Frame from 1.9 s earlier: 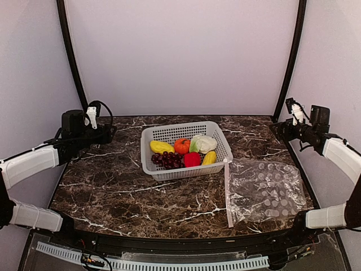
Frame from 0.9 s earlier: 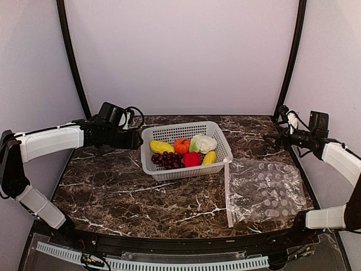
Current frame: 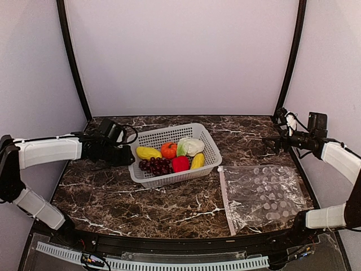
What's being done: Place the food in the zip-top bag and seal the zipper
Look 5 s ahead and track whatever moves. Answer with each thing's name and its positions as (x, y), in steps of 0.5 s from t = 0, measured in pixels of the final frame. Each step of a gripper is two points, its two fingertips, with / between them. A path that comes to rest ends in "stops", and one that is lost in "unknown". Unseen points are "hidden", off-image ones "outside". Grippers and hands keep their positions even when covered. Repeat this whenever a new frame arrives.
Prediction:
white perforated basket: (174, 155) (168, 159) (166, 160) (166, 160) (161, 163) (154, 169) (157, 170) stops
clear dotted zip-top bag: (261, 196) (259, 200) (258, 201) (258, 201) (258, 201) (258, 201) (258, 201) (258, 201) (259, 191) (259, 186) (260, 191)
white cauliflower with green leaf: (190, 147) (184, 149) (182, 150) (182, 150) (171, 151) (154, 154) (151, 156) stops
small orange pumpkin: (169, 150) (163, 154) (160, 155) (160, 155) (153, 160) (142, 168) (144, 173) stops
red bell pepper: (180, 164) (176, 167) (174, 169) (174, 169) (172, 170) (169, 171) (171, 170) stops
yellow squash: (148, 153) (142, 158) (139, 160) (139, 160) (137, 170) (132, 186) (139, 191) (143, 193) stops
yellow corn cob: (197, 161) (192, 163) (190, 164) (190, 164) (184, 163) (174, 161) stops
dark purple grape bunch: (156, 166) (151, 171) (149, 173) (149, 173) (152, 179) (158, 189) (164, 189) (167, 189) stops
robot's left gripper: (129, 161)/(135, 161) (109, 159)/(123, 159) (139, 126)/(151, 132) (150, 132)/(159, 139) (152, 139)/(154, 140) (123, 158)/(126, 158) (124, 169)/(127, 168) (117, 157)/(129, 153) (119, 144)/(131, 143) (160, 129)/(168, 142) (210, 169)/(210, 187)
robot's right gripper: (263, 140)/(274, 127) (262, 143)/(272, 130) (262, 144)/(271, 131) (262, 145)/(271, 132) (261, 144)/(268, 134) (258, 169)/(262, 156) (255, 210)/(249, 192) (257, 232)/(247, 215) (246, 212)/(245, 211) (245, 181)/(244, 180) (251, 184)/(251, 183)

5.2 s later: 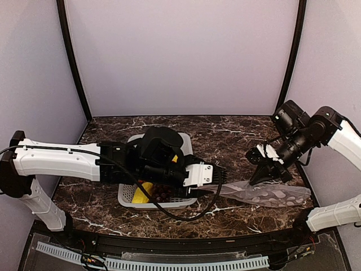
clear dotted zip-top bag: (263, 194) (264, 196) (264, 196) (264, 194) (260, 182) (240, 147) (215, 118) (209, 122) (228, 134) (222, 133) (219, 134)
robot's left gripper: (214, 175)/(213, 193) (222, 180)/(221, 193) (216, 169)/(215, 190) (221, 176)/(219, 193) (233, 180)/(234, 183) (212, 129)/(212, 129) (178, 102)/(179, 102) (214, 120)/(215, 120) (227, 127)/(227, 127) (223, 127)/(223, 127) (226, 127)/(227, 127)
robot's right gripper: (252, 183)/(251, 182) (251, 182)/(251, 181) (251, 182)/(251, 181) (251, 182)/(250, 181) (254, 161)/(253, 159) (254, 119)/(260, 104) (252, 104)/(262, 93) (243, 117)/(251, 107) (231, 123)/(240, 114) (232, 128)/(241, 118) (234, 127)/(237, 125)

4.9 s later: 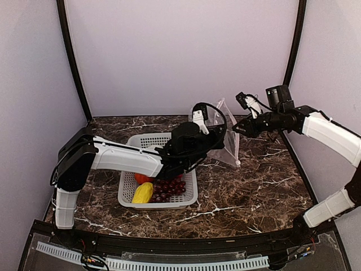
clear dotted zip-top bag: (219, 134) (219, 130) (238, 115) (241, 127) (235, 131) (234, 134) (234, 134) (234, 134) (234, 134) (234, 133) (235, 129)
white cauliflower with green leaf: (150, 157) (150, 157) (150, 157) (150, 157) (150, 157) (150, 157) (150, 157) (150, 157) (150, 157) (148, 155) (147, 145)
robot's left gripper: (226, 127)/(226, 127) (226, 132)/(227, 132) (208, 137)/(221, 138) (158, 131)/(181, 135) (142, 146)/(166, 154) (153, 151)/(173, 159) (154, 157)/(175, 165) (147, 141)/(164, 149) (149, 147)/(164, 159) (148, 150)/(160, 161) (149, 146)/(157, 152)
robot's right gripper: (233, 128)/(237, 125) (246, 116)/(246, 116) (267, 97)/(268, 97) (248, 130)/(248, 130) (241, 136)/(242, 136) (241, 140)/(241, 139) (241, 140)/(241, 140) (241, 140)/(241, 140) (241, 142)/(241, 141) (241, 142)/(241, 141) (243, 134)/(243, 134)

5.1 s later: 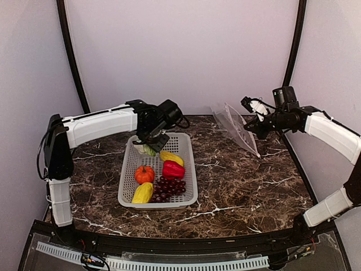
clear dotted zip-top bag: (235, 128) (231, 126) (249, 121) (252, 119) (243, 136) (241, 136) (237, 135) (238, 132) (244, 134) (250, 141) (250, 140)
white cauliflower with green leaf: (147, 143) (171, 127) (203, 134) (211, 137) (223, 142) (236, 144) (234, 148) (232, 138) (235, 134) (235, 140) (236, 141)
robot's left gripper: (149, 139)/(157, 145) (167, 126)/(176, 128) (198, 132)/(204, 135) (207, 135)/(212, 138) (221, 146)/(225, 146) (232, 143)/(235, 143) (229, 147)/(232, 146) (225, 140)/(227, 138) (232, 133)/(234, 130) (230, 144)/(233, 141) (232, 145)/(234, 143)
robot's right gripper: (245, 127)/(246, 127) (255, 112)/(255, 111) (269, 108)/(270, 108) (260, 120)/(261, 119) (244, 141)/(244, 141) (242, 139)/(243, 139) (244, 132)/(244, 132) (245, 135)/(245, 135) (248, 133)/(248, 133) (250, 127)/(251, 127) (247, 130)/(248, 130)

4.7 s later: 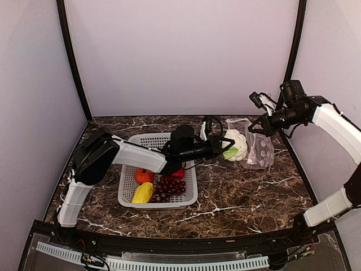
clear dotted zip-top bag: (252, 145) (249, 137) (246, 133) (245, 132) (234, 126) (236, 121) (254, 134) (252, 141) (242, 138) (240, 142) (243, 141)
white cauliflower with green leaf: (234, 145) (238, 137) (234, 131) (234, 123) (234, 123) (231, 120) (237, 121) (240, 128) (240, 125) (241, 126) (244, 149)
robot's left gripper: (231, 146)/(233, 143) (235, 136)/(237, 134) (233, 131)/(234, 128) (229, 123)/(230, 121) (232, 123)/(234, 121) (227, 120)/(229, 118) (235, 119)/(238, 117) (235, 127)/(243, 125) (233, 123)/(243, 120) (234, 125)/(250, 126) (215, 124)/(226, 126)
robot's right gripper: (250, 129)/(250, 129) (246, 131)/(246, 131) (252, 125)/(252, 125) (250, 124)/(250, 124) (244, 114)/(245, 114) (247, 114)/(247, 114) (242, 120)/(242, 120) (241, 120)/(241, 120) (247, 112)/(247, 112) (250, 112)/(250, 112) (249, 115)/(249, 115)

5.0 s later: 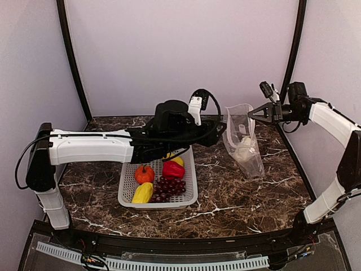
clear dotted zip-top bag: (243, 141) (244, 145) (244, 147) (239, 138) (234, 127) (240, 128) (238, 138) (237, 145) (238, 148) stops
white cauliflower with green leaf: (244, 149) (249, 157) (252, 163) (239, 154) (224, 142) (240, 144) (244, 146) (241, 146) stops
robot's left gripper: (215, 124)/(226, 126) (221, 146)/(230, 147) (224, 144)/(229, 144) (233, 139)/(233, 139) (223, 114)/(223, 114) (221, 109)/(222, 109) (185, 147)/(202, 148) (140, 123)/(161, 128) (134, 140)/(155, 150) (138, 154)/(158, 168) (136, 162)/(155, 177)
robot's right gripper: (249, 115)/(249, 115) (247, 122)/(246, 123) (242, 125)/(242, 125) (243, 125)/(243, 125) (261, 96)/(262, 96) (259, 91)/(259, 91) (236, 120)/(236, 120) (236, 126)/(237, 126) (240, 132)/(240, 131) (242, 129)/(242, 128) (243, 130)/(243, 129)

